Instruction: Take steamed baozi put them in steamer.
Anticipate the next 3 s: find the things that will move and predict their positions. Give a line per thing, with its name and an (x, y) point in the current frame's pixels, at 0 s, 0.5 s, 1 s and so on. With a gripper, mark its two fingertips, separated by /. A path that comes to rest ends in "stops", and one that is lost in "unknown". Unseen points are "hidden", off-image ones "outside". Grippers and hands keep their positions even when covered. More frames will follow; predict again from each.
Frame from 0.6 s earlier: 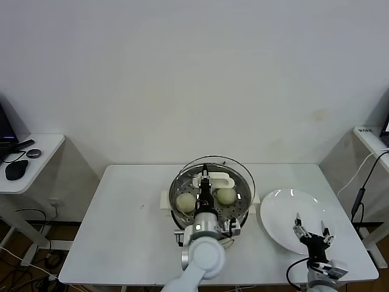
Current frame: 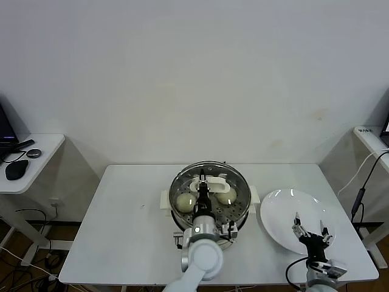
robot's left gripper: (203, 170)/(203, 172) (204, 172)/(204, 174) (204, 174)/(204, 176) (207, 172)/(208, 182) (195, 172)/(200, 190) (146, 176)/(165, 192) (126, 224)/(153, 232)
robot's right gripper: (324, 221)/(301, 212) (324, 221)/(301, 212) (323, 221)/(300, 212) (322, 221)/(299, 212) (319, 221)/(296, 213) (304, 221)/(280, 218) (293, 232)/(269, 232)

